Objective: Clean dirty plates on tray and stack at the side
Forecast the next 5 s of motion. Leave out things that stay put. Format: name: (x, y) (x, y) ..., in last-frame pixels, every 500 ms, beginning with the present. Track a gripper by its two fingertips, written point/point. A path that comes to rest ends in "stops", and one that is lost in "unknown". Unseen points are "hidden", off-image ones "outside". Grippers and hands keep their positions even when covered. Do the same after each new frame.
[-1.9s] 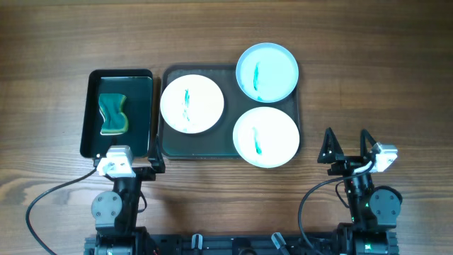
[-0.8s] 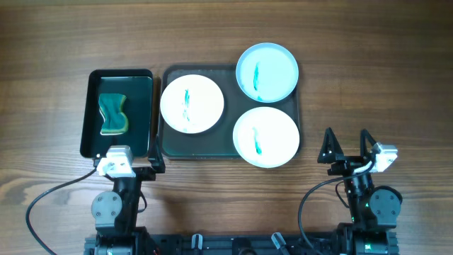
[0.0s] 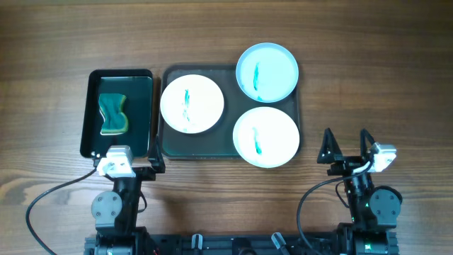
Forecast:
robot's left gripper: (116, 137)/(154, 136) (116, 137)/(154, 136) (116, 137)/(154, 136) (112, 131)/(151, 130) (113, 105)/(153, 104) (142, 88)/(175, 88) (106, 117)/(136, 101) (96, 116)/(120, 105) (103, 121)/(120, 114) (111, 114)/(126, 109) (110, 117)/(130, 109)
robot's right gripper: (328, 129)/(362, 130) (321, 133)/(358, 128) (321, 133)/(359, 128) (325, 130)/(365, 124) (316, 97)/(352, 89) (250, 89)/(271, 89) (222, 101)/(232, 102) (222, 105)/(223, 105) stops

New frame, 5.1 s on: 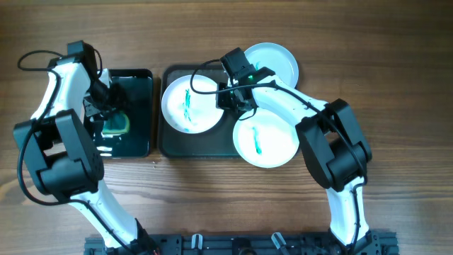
green and yellow sponge: (115, 117) (117, 107) (154, 90) (182, 101) (190, 109) (187, 110) (184, 111) (177, 104) (167, 92) (159, 82) (163, 82)
white plate: (193, 104) (193, 104) (194, 106) (196, 108) (196, 108) (196, 106) (196, 105) (198, 100) (201, 93) (207, 83) (222, 75)
robot's left gripper: (110, 118)/(129, 111) (120, 115)/(120, 115) (138, 89)/(138, 89) (186, 102)/(186, 102) (190, 108)/(190, 108) (177, 101)/(177, 101) (199, 102)/(199, 102) (213, 103)/(213, 103) (180, 98)/(180, 98) (156, 79)/(157, 79) (157, 79)/(157, 79)
robot's right gripper: (222, 105)/(222, 105) (222, 105)/(222, 105) (223, 107)/(224, 107) (224, 108)/(225, 108) (226, 107)/(226, 107) (227, 104)/(227, 104) (226, 105)/(226, 105) (226, 105)/(227, 105) (226, 106)/(227, 106) (240, 81)/(240, 81) (240, 75)/(241, 75)

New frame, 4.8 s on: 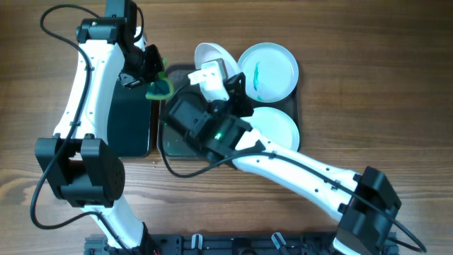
green and yellow sponge: (160, 81) (168, 82) (172, 82) (172, 82) (172, 82) (172, 82) (172, 82) (183, 93) (206, 106) (210, 114) (193, 115)
white plate: (217, 69) (229, 84) (338, 98) (338, 102) stops
white plate: (266, 137) (266, 137) (266, 137) (266, 137) (264, 137) (241, 125) (211, 111) (209, 110) (208, 107) (207, 109) (203, 112)
robot's left gripper: (157, 79)/(157, 78) (164, 79)/(164, 79) (170, 78)/(170, 78) (170, 78)/(170, 78) (170, 78)/(170, 78) (170, 79)/(170, 79) (170, 79)/(170, 79) (171, 80)/(171, 80) (200, 110)/(200, 110) (189, 106)/(189, 106) (204, 101)/(204, 101)
robot's right gripper: (242, 74)/(243, 74) (258, 79)/(259, 79) (366, 115)/(367, 115) (305, 122)/(317, 128) (292, 140)/(298, 141) (261, 119)/(261, 119) (237, 121)/(243, 123) (237, 111)/(238, 111) stops

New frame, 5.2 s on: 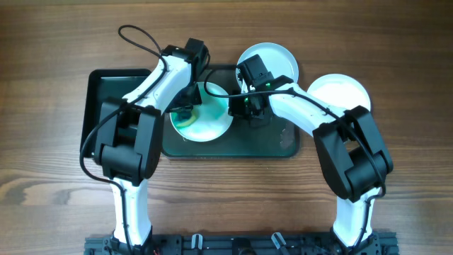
green and yellow sponge: (185, 114) (194, 103) (182, 90) (178, 87) (179, 87) (181, 86) (183, 84) (184, 84) (185, 85) (188, 86) (201, 100)
white plate: (202, 112) (204, 108) (226, 108) (244, 86) (250, 92) (301, 99) (338, 103) stops
light blue plate: (267, 72) (267, 72) (267, 72) (267, 72) (267, 72) (267, 72) (263, 78) (252, 93) (242, 104) (233, 105) (221, 103)
robot's left gripper: (177, 110)/(177, 110) (216, 104)/(216, 104) (178, 81)/(178, 81) (179, 80)/(179, 80) (179, 80)/(179, 80) (181, 78)/(181, 78) (185, 78)/(185, 78) (185, 78)/(186, 78) (186, 78)/(186, 78) (186, 77)/(186, 77) (201, 95)/(201, 95)
robot's right gripper: (233, 112)/(233, 112) (235, 110)/(235, 110) (254, 110)/(254, 110) (266, 86)/(266, 86) (276, 93)/(277, 93) (374, 106)/(374, 107) (336, 73)/(352, 83) (279, 93)/(287, 98) (262, 110)/(280, 111) (267, 104)/(267, 104) (246, 112)/(246, 112)

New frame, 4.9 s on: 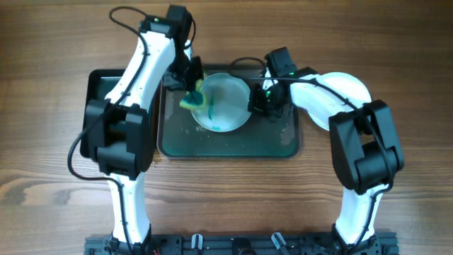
green and yellow sponge: (194, 96) (229, 116) (231, 116) (204, 102) (189, 87) (188, 84) (188, 84) (186, 84) (147, 104) (117, 119) (117, 118)
light blue plate: (222, 102) (217, 108) (216, 107) (216, 103) (238, 100) (263, 83) (286, 83) (329, 98) (338, 101) stops
robot's left gripper: (193, 88)/(193, 88) (230, 116)/(230, 116) (207, 116)/(207, 116) (205, 94)/(205, 94) (185, 79)/(185, 79) (187, 79)/(187, 79) (187, 79)/(187, 79) (187, 79)/(187, 79) (126, 85)/(126, 85) (97, 97)/(130, 86) (89, 62)/(130, 55)
robot's right gripper: (251, 110)/(251, 110) (246, 112)/(246, 112) (246, 112)/(246, 112) (245, 111)/(245, 111) (267, 102)/(267, 102) (286, 83)/(287, 83) (297, 90)/(298, 90) (375, 116)/(376, 116) (329, 91)/(355, 102) (328, 85)/(354, 96) (360, 83)/(404, 94)

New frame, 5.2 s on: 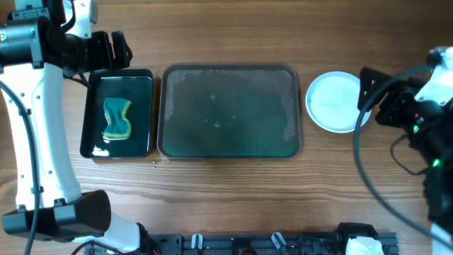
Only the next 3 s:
robot's left gripper: (89, 61)/(130, 55) (89, 62)/(130, 55) (89, 62)/(130, 55) (101, 35)/(148, 40) (125, 128)/(165, 136) (127, 134)/(165, 139) (127, 134)/(165, 139)
robot's right gripper: (363, 71)/(408, 80) (316, 132)/(351, 126) stops

